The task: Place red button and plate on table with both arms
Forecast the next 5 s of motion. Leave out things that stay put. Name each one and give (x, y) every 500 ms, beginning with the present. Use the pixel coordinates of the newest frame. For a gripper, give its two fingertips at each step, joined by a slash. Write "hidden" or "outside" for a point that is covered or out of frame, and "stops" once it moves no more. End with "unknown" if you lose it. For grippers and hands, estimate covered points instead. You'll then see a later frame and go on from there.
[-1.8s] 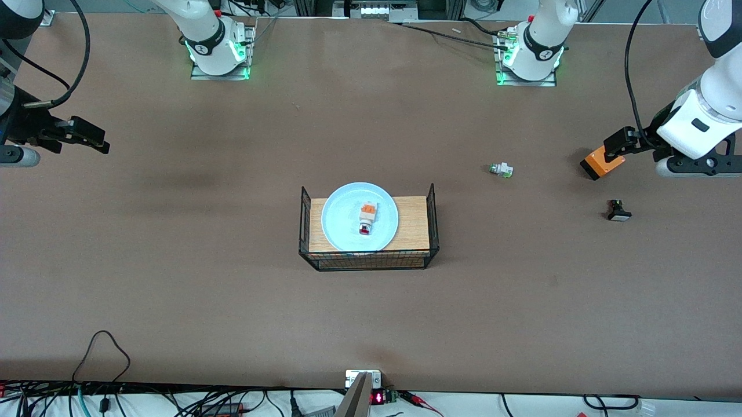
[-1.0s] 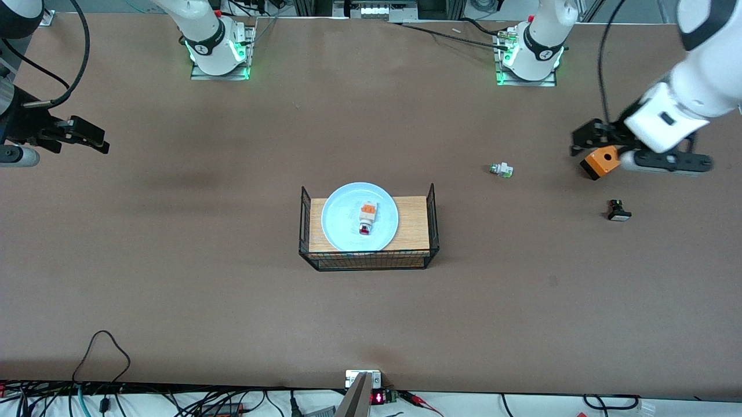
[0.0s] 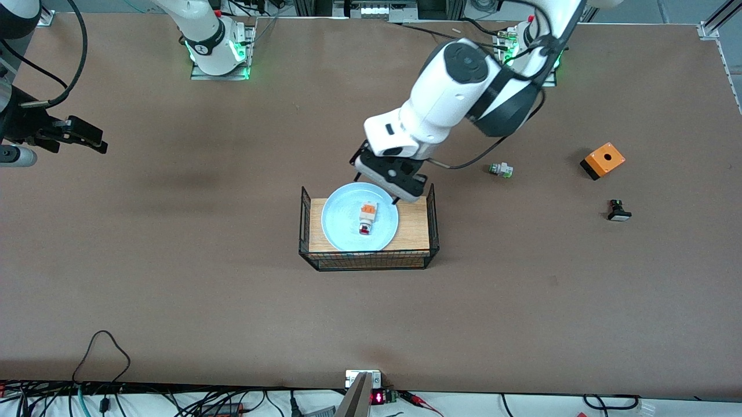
red push button with white and orange body: (368, 218) (368, 218) (368, 218) (372, 218) (436, 217) (500, 217) (550, 218) (566, 221) (566, 220) stops
robot's left gripper: (358, 179)/(392, 200) (347, 192)/(381, 206) (353, 204)/(386, 211) (361, 209)/(376, 213) (382, 205)/(399, 207) (494, 198)/(514, 199) (545, 203)/(562, 206) (570, 215)/(585, 218) (560, 211)/(573, 215) (557, 209)/(583, 215) (596, 174)/(635, 179)
robot's right gripper: (60, 149)/(103, 149) (59, 149)/(103, 149) (59, 149)/(103, 150) (59, 149)/(103, 150) (59, 150)/(103, 151) (64, 154)/(107, 155) (130, 148)/(167, 160) (238, 158)/(269, 180) (309, 172)/(330, 199) (319, 188)/(337, 216) (335, 197)/(343, 209)

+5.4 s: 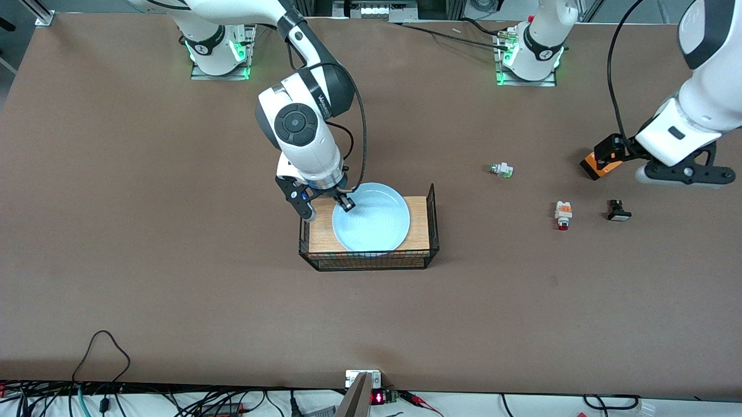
light blue plate: (371, 219) (355, 199) (319, 174) (242, 194) (177, 196) (184, 207) (192, 209) stops
robot's left gripper: (599, 166)/(644, 169) (602, 156)/(647, 159) stops
robot's right gripper: (341, 199)/(343, 203) (332, 166)/(333, 167) (289, 146)/(289, 147) (197, 177)/(198, 178) (133, 191)/(134, 191) (144, 211)/(145, 211) (157, 208)/(160, 207) (146, 207)/(172, 207) (130, 195)/(166, 197) (69, 173)/(110, 178) (48, 165)/(91, 169)

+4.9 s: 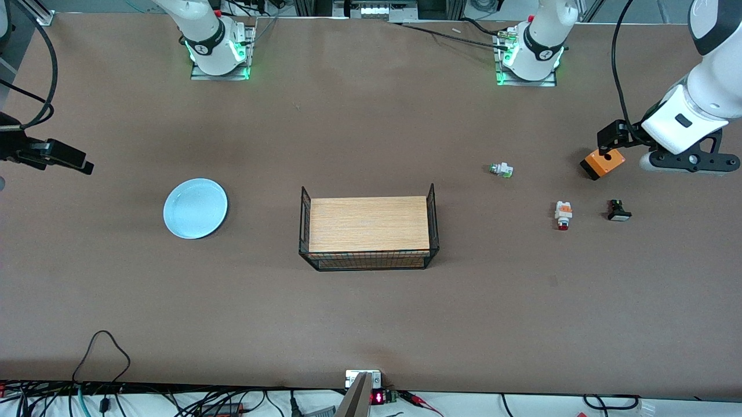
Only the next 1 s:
robot's right gripper: (48, 166)/(90, 170) (50, 159)/(94, 163) (45, 146)/(89, 150)

